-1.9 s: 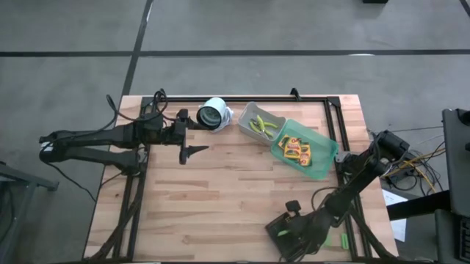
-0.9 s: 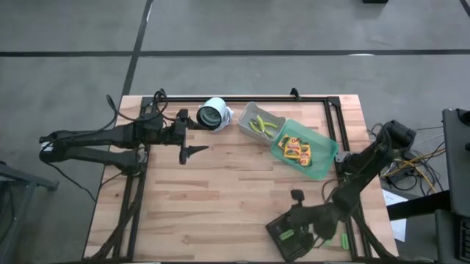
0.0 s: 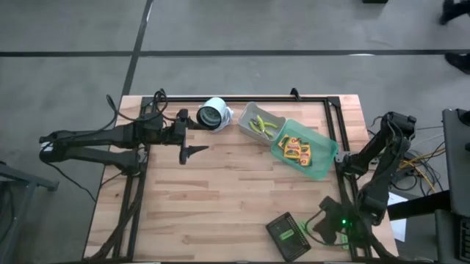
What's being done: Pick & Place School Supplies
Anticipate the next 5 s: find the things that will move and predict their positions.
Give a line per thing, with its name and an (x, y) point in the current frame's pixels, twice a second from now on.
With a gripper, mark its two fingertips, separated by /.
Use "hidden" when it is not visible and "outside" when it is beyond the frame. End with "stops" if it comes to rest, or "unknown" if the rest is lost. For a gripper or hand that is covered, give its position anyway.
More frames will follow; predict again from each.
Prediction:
robot's right gripper: (313, 230)/(315, 227) (323, 236)/(326, 234) (314, 229)/(318, 226) (310, 231)/(315, 226) (309, 230)/(314, 222) (306, 232)/(311, 224) (306, 231)/(310, 223) (307, 229)/(312, 221) (310, 226)/(314, 220) stops

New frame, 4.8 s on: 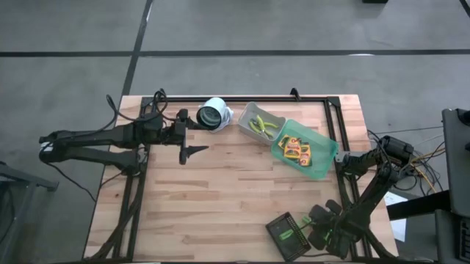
green clip: (308, 221) (307, 215) (305, 216) (300, 226) (296, 232) (291, 231) (286, 230) (286, 224) stops
robot's right gripper: (311, 225)/(313, 223) (312, 217)/(313, 214) (308, 219)/(308, 215) (304, 228)/(304, 224) (300, 235)/(299, 231) (291, 235)/(291, 232) (289, 233)/(289, 229) (288, 233)/(288, 226) (288, 226)/(288, 219) (305, 226)/(307, 222) (301, 226)/(305, 223)

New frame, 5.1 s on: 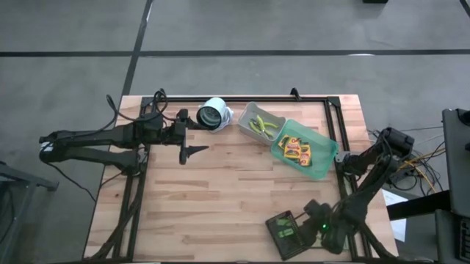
black mesh basket: (286, 235) (281, 236) (276, 236) stops
green clip: (286, 232) (280, 233) (275, 234) stops
green clip: (283, 222) (277, 223) (272, 224) stops
green clip: hidden hidden hidden hidden hidden (300, 228) hidden hidden hidden (299, 228) (295, 239)
robot's right gripper: (300, 228)/(303, 224) (291, 228)/(295, 225) (298, 233)/(301, 229) (300, 232)/(305, 228) (297, 234)/(303, 228) (297, 234)/(303, 228) (301, 230)/(304, 227) (303, 226)/(305, 223) (299, 220)/(300, 217) (296, 233)/(295, 228) (298, 244)/(296, 239)

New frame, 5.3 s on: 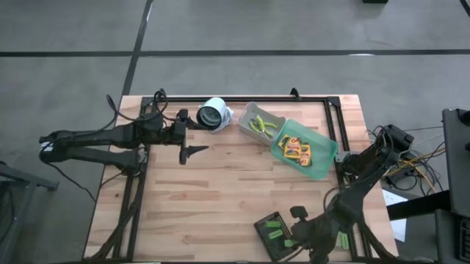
green clip: (291, 243) (284, 242) (279, 239) (274, 234) (272, 231) stops
robot's right gripper: (293, 246)/(291, 242) (286, 245)/(284, 241) (282, 244)/(280, 241) (282, 246)/(279, 240) (281, 244)/(278, 237) (288, 218)/(287, 211) (298, 201)/(299, 195) (300, 196)/(303, 192) (307, 198)/(312, 195) (314, 215)/(320, 213) (330, 228)/(337, 225)

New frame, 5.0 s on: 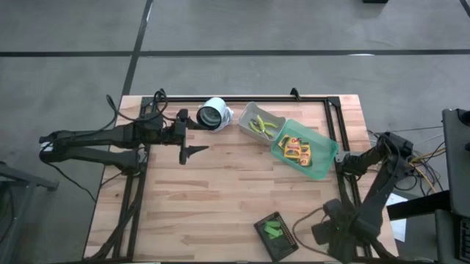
robot's right gripper: (330, 228)/(337, 225) (337, 231)/(344, 229) (330, 231)/(337, 228) (330, 233)/(338, 230) (328, 228)/(336, 225) (320, 216)/(325, 209) (317, 213)/(317, 204) (322, 226)/(319, 217) (334, 231)/(328, 224) (332, 236)/(326, 229) (331, 238)/(324, 232)

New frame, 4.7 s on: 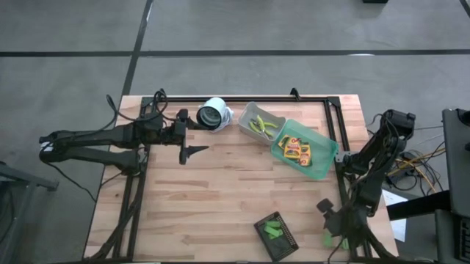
green clip: (328, 238) (328, 240) (328, 240) (328, 240) (328, 240) (328, 240) (327, 239) (326, 238) (326, 238) (328, 235) (319, 230)
robot's right gripper: (332, 237)/(326, 230) (331, 239)/(324, 233) (331, 241)/(324, 235) (331, 240)/(327, 236) (331, 239)/(327, 236) (330, 239)/(327, 236) (330, 239)/(324, 234) (329, 238)/(324, 234) (328, 237)/(325, 235) (330, 237)/(327, 234) (320, 232)/(317, 228)

